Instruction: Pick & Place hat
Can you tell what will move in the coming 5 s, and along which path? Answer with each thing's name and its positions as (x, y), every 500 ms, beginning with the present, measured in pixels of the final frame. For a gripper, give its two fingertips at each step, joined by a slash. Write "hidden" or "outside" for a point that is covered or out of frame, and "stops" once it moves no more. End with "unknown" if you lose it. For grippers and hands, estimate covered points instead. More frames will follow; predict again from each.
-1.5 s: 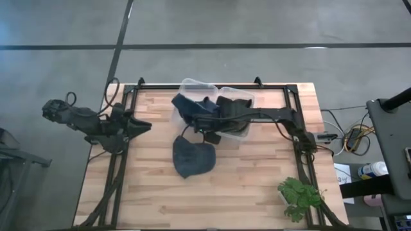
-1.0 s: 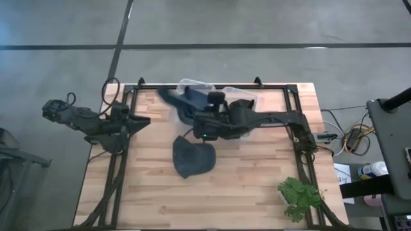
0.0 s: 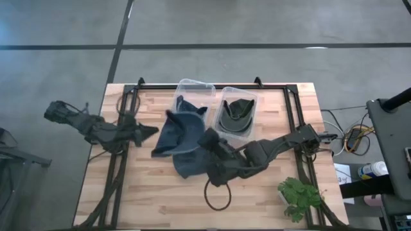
blue baseball cap: (180, 133) (186, 123) (191, 112) (194, 106) (193, 107) (193, 108) (193, 108) (194, 107) (193, 109) stops
robot's left gripper: (161, 130)/(162, 132) (169, 134)/(170, 136) (151, 107)/(152, 110) (148, 110)/(150, 112) (148, 108)/(150, 110) (149, 109)/(151, 111) (149, 109)/(151, 111) (154, 116)/(156, 118) (157, 118)/(159, 121) (158, 120)/(160, 122) (154, 111)/(157, 113)
robot's right gripper: (203, 133)/(203, 133) (198, 140)/(198, 139) (214, 120)/(214, 120) (219, 102)/(219, 102) (215, 107)/(215, 107) (207, 115)/(207, 109) (203, 126)/(203, 118) (213, 116)/(211, 109) (211, 116)/(208, 111) (211, 112)/(211, 112) (208, 110)/(208, 110)

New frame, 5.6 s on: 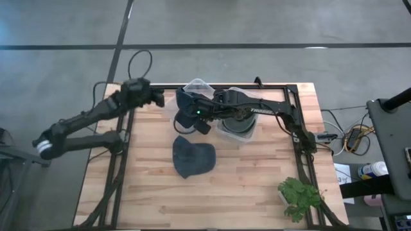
blue baseball cap: (191, 108) (196, 107) (201, 105) (205, 100) (206, 93) (206, 92) (208, 95) (213, 103) (217, 109) (221, 113) (223, 117)
clear plastic bin with blue caps: (192, 106) (201, 105) (210, 105) (210, 106) (209, 105) (209, 105) (210, 105) (213, 105) (219, 105) (222, 107) (224, 110)
clear plastic bin with green caps: (240, 114) (244, 115) (248, 117) (252, 117) (253, 117) (253, 117) (253, 117) (254, 118) (258, 118) (262, 118) (265, 118)
dark green caps: (240, 117) (244, 118) (248, 119) (252, 120) (253, 120) (253, 120) (253, 120) (255, 120) (259, 121) (262, 121) (265, 121)
robot's left gripper: (161, 89)/(163, 90) (176, 102)/(177, 102) (184, 112)/(185, 113) (192, 123)/(192, 124) (184, 104)/(185, 106) (190, 95)/(191, 96) (182, 95)/(184, 96) stops
robot's right gripper: (205, 111)/(205, 111) (212, 100)/(212, 100) (215, 110)/(215, 109) (214, 110)/(215, 110) (214, 101)/(214, 101) (212, 106)/(212, 106) (218, 106)/(218, 106) (220, 108)/(220, 108) (222, 120)/(222, 120) (223, 128)/(223, 128) (223, 130)/(224, 126)

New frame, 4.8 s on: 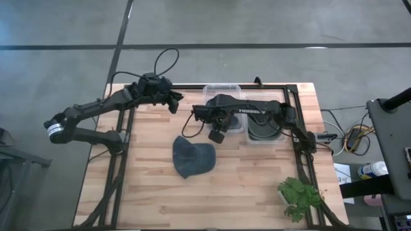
clear plastic bin with blue caps: (223, 108) (225, 114) (224, 114) (225, 115) stops
robot's left gripper: (181, 94)/(182, 96) (180, 96)/(182, 97) (180, 96)/(182, 97) (180, 97)/(182, 98) (180, 101)/(182, 103) (178, 133)/(178, 135) (177, 154)/(177, 156) (167, 153)/(167, 155) (179, 156)/(180, 158) (181, 161)/(181, 163) (191, 160)/(191, 162)
robot's right gripper: (224, 129)/(225, 128) (222, 135)/(226, 127) (217, 104)/(222, 100) (217, 118)/(219, 116) (218, 112)/(220, 109) (220, 115)/(223, 111) (229, 156)/(233, 153) (215, 173)/(219, 172) (219, 168)/(223, 168) (214, 160)/(218, 160) (206, 168)/(208, 167)

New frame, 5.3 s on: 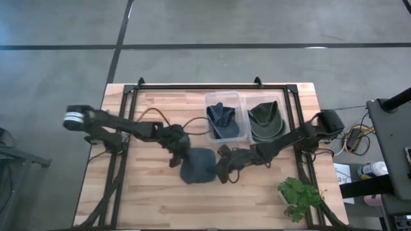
blue baseball cap: (223, 121) (223, 121) (224, 122) (227, 127) (227, 132) (229, 130) (234, 130) stops
blue baseball cap: (198, 165) (212, 127) (221, 109) (220, 115) (218, 116) (219, 121) (227, 116) (227, 124) (222, 131) stops
clear plastic bin with blue caps: (226, 117) (226, 117) (228, 118) (229, 122) (228, 126) (231, 125) (237, 123) stops
clear plastic bin with green caps: (267, 119) (267, 119) (271, 119) (276, 119) stops
dark green caps: (266, 122) (266, 122) (270, 121) (275, 121) stops
robot's left gripper: (191, 156)/(190, 158) (175, 118)/(176, 121) (168, 112)/(169, 115) (175, 121)/(176, 123) (175, 120)/(176, 122) (184, 117)/(185, 119) (201, 116)/(202, 118) (194, 113)/(195, 115) (198, 123)/(198, 126) (212, 138)/(212, 141) (216, 134)/(216, 137)
robot's right gripper: (207, 172)/(207, 172) (224, 134)/(224, 134) (236, 122)/(236, 122) (233, 133)/(233, 132) (231, 116)/(231, 116) (237, 127)/(237, 127) (244, 126)/(244, 125) (242, 127)/(242, 127) (239, 134)/(239, 134) (232, 134)/(232, 134) (234, 134)/(234, 134)

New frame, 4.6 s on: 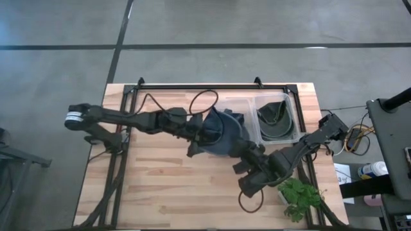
blue baseball cap: (220, 132) (222, 130) (232, 124) (231, 118) (231, 112) (232, 110) (233, 114) (229, 114) (227, 105) (228, 107) (226, 118)
robot's left gripper: (215, 139)/(214, 142) (213, 129)/(213, 132) (194, 112)/(195, 115) (194, 118)/(194, 121) (201, 123)/(202, 126) (205, 121)/(206, 124) (214, 129)/(214, 131) (219, 133)/(219, 136) (212, 112)/(212, 115) (208, 103)/(209, 106) (199, 119)/(200, 121)
robot's right gripper: (232, 134)/(232, 134) (237, 133)/(236, 133) (246, 128)/(246, 128) (258, 120)/(258, 120) (251, 126)/(251, 125) (250, 119)/(250, 119) (248, 128)/(248, 127) (246, 121)/(246, 120) (242, 109)/(242, 108) (244, 111)/(244, 111) (248, 124)/(248, 124)

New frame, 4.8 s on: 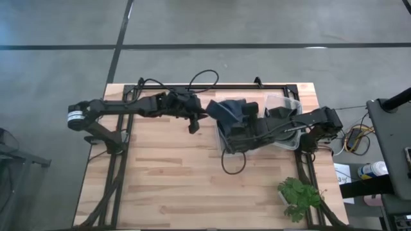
blue baseball cap: (234, 133) (231, 136) (223, 137) (215, 135) (215, 133) (218, 130) stops
blue baseball cap: (227, 114) (224, 124) (217, 129) (208, 124) (209, 118) (215, 118) (217, 120) (220, 118) (226, 115) (230, 114) (227, 117)
clear plastic bin with blue caps: (237, 128) (233, 130) (224, 131) (216, 129) (217, 127) (221, 124) (223, 122) stops
robot's left gripper: (207, 112)/(208, 114) (206, 124)/(206, 126) (204, 126)/(204, 128) (195, 121)/(196, 123) (186, 115)/(187, 117) (184, 100)/(185, 102) (195, 114)/(195, 116) (209, 124)/(209, 126) (201, 103)/(201, 106) (197, 107)/(197, 110) (197, 112)/(197, 114)
robot's right gripper: (246, 119)/(246, 119) (249, 127)/(249, 127) (227, 139)/(227, 139) (221, 134)/(221, 134) (230, 110)/(230, 110) (237, 107)/(237, 107) (233, 124)/(233, 124) (228, 121)/(228, 121) (240, 120)/(240, 120) (245, 114)/(245, 114) (242, 120)/(242, 119)

